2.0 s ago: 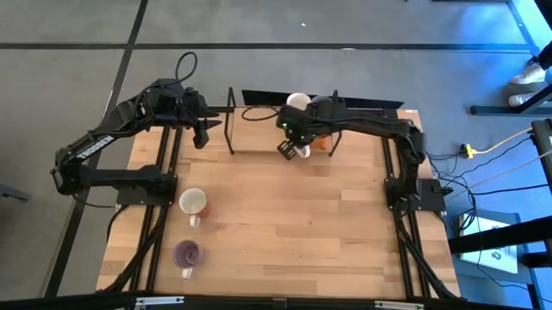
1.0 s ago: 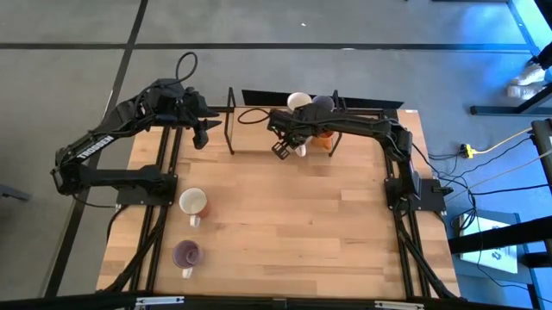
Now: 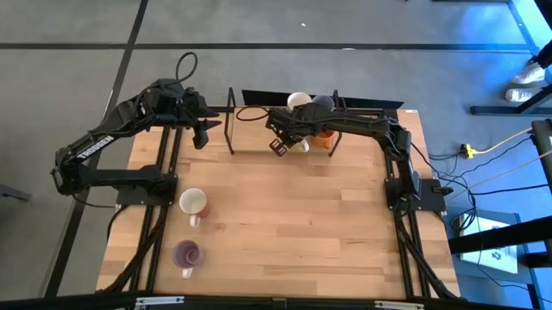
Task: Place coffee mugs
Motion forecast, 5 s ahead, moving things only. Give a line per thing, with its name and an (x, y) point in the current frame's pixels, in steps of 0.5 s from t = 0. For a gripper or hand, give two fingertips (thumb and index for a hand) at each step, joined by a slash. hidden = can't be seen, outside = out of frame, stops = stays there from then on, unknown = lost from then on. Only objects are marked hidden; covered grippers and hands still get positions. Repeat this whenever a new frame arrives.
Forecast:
robot's left gripper: (219, 115)/(221, 121) (232, 125)/(233, 132) (268, 140)/(269, 145) (277, 139)/(280, 143) (280, 128)/(283, 133) (282, 130)/(285, 135) (281, 128)/(285, 132) (284, 126)/(287, 131) (284, 126)/(287, 131) (281, 124)/(284, 129) (263, 135)/(265, 141)
robot's right gripper: (288, 138)/(292, 135) (292, 135)/(296, 131) (317, 132)/(320, 127) (316, 126)/(319, 121) (311, 127)/(313, 122) (310, 128)/(311, 124) (309, 132)/(310, 127) (311, 134)/(312, 129) (311, 132)/(313, 128) (310, 138)/(311, 133) (311, 156)/(312, 151)

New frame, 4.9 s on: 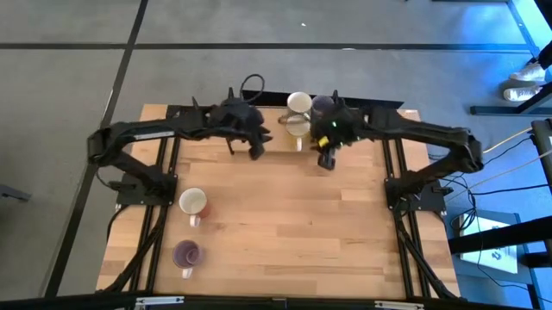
red mug with white interior: (195, 205) (195, 205) (195, 205) (195, 205) (197, 206) (210, 202) (232, 181) (244, 151) (257, 121) (265, 113) (269, 112)
robot's left gripper: (270, 132)/(273, 137) (220, 159)/(223, 165) (198, 175)/(199, 184) (194, 187)/(196, 196) (197, 192)/(198, 198) (204, 194)/(204, 195) (233, 164)/(233, 165) (249, 121)/(250, 122) (254, 104)/(254, 105) (260, 104)/(260, 105) (265, 104)/(266, 105)
robot's right gripper: (310, 148)/(311, 143) (317, 177)/(317, 171) (317, 179)/(317, 174) (316, 177)/(317, 171) (316, 177)/(317, 171) (316, 177)/(317, 171) (318, 175)/(318, 170) (323, 163)/(324, 158) (327, 157)/(328, 152) stops

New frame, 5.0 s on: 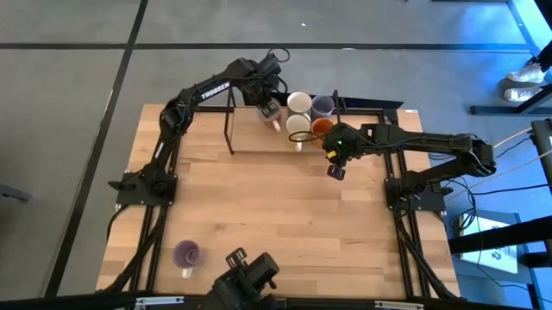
human hand: outside outside outside outside outside (229, 307)/(233, 300) (233, 301)/(239, 287) (235, 298)/(245, 282) (238, 299)/(249, 280) (241, 301)/(250, 284) outside
robot's left gripper: (265, 104)/(266, 105) (265, 101)/(268, 105) (269, 90)/(272, 95) (278, 108)/(280, 113) (274, 117)/(276, 122) (274, 117)/(274, 118) (272, 119)/(271, 120) (272, 118)/(272, 120) (275, 113)/(273, 117) stops

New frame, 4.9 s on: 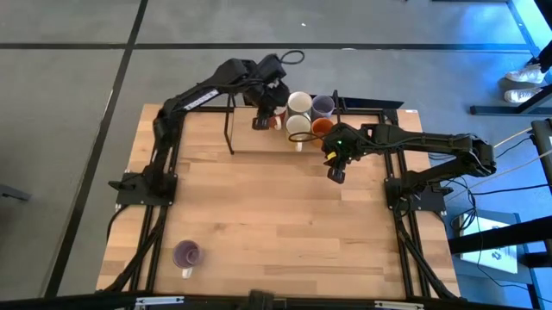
purple mug with white handle: (187, 257) (187, 257) (187, 257) (187, 257) (187, 257) (187, 257) (195, 252) (219, 219) (254, 167) (260, 152) (267, 138)
robot's left gripper: (276, 109)/(276, 114) (246, 137)/(246, 143) (207, 174)/(207, 180) (190, 218)/(188, 224) (187, 240)/(185, 246) (194, 239)/(192, 245) (194, 240)/(194, 241) (225, 205)/(225, 206) (248, 152)/(249, 153) (263, 130)/(263, 131) (268, 127)/(268, 128)
robot's right gripper: (324, 164)/(326, 160) (317, 168)/(318, 163) (299, 179)/(300, 174) (301, 194)/(303, 190) (307, 197)/(309, 193) (309, 197)/(311, 193) (308, 197)/(310, 192) (311, 193)/(312, 187) (324, 174)/(326, 168) (333, 163)/(336, 158) (333, 166)/(336, 160)

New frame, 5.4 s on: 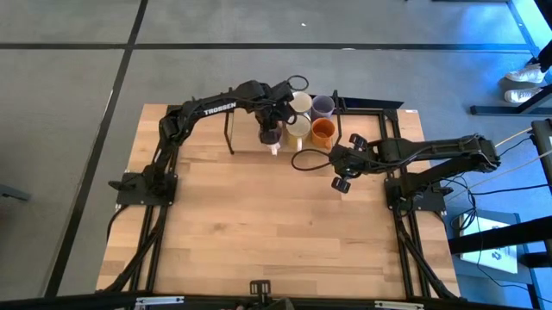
robot's left gripper: (272, 126)/(272, 127) (274, 126)/(274, 127) (275, 125)/(275, 127) (274, 121)/(274, 126) (274, 119)/(274, 123) (280, 121)/(281, 126) (262, 118)/(266, 121) (260, 122)/(266, 127) (263, 123)/(268, 127) (263, 125)/(268, 129) (266, 127)/(266, 128)

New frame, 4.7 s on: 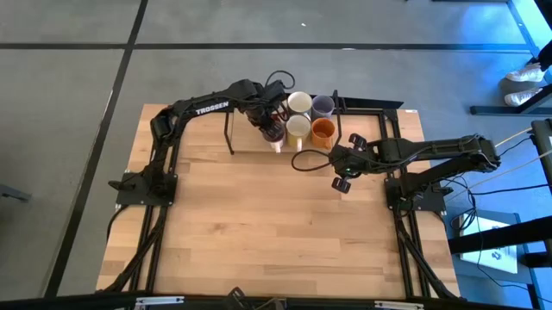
robot's left gripper: (264, 126)/(267, 129) (265, 127)/(266, 128) (265, 125)/(266, 126) (264, 125)/(264, 126) (264, 127)/(265, 127) (265, 126)/(267, 127) (262, 123)/(266, 127) (272, 113)/(274, 118) (278, 139)/(278, 141) (254, 149)/(254, 149) (252, 166)/(252, 166)
robot's right gripper: (333, 166)/(335, 160) (333, 166)/(336, 160) (333, 166)/(335, 161) (333, 166)/(335, 161) (332, 166)/(335, 161) (332, 166)/(334, 161) (332, 166)/(334, 161) (330, 167)/(332, 162) (332, 163)/(332, 162) (356, 151)/(356, 150) (350, 161)/(350, 160)

